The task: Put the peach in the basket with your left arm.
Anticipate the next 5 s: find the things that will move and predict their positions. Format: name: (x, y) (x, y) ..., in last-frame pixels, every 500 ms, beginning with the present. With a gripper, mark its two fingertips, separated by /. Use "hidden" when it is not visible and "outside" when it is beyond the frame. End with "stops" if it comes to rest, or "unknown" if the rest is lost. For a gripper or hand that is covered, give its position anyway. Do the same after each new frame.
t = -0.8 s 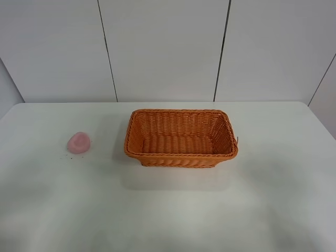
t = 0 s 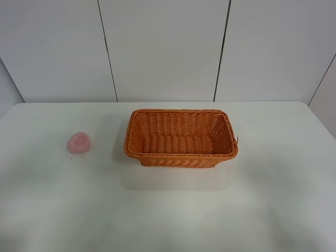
pink peach: (79, 143) (79, 143) (79, 143) (79, 143) (77, 143) (71, 128) (66, 113) (102, 101) (155, 112) (172, 135) (170, 142)
black robot gripper: outside outside (54, 114)/(77, 114) (71, 138)/(91, 138) (70, 142)/(91, 145) (63, 124)/(79, 128) (57, 107)/(67, 111) (95, 96)/(103, 99) (150, 107)/(156, 111) (167, 131)/(177, 136) (154, 127)/(175, 133)

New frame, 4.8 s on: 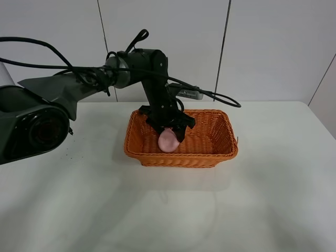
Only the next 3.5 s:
pink peach: (169, 140) (172, 145) (173, 148) stops
black robot gripper: (161, 136)/(181, 142) (144, 113)/(167, 119) (109, 98)/(133, 103) (73, 98)/(97, 99) outside outside outside outside

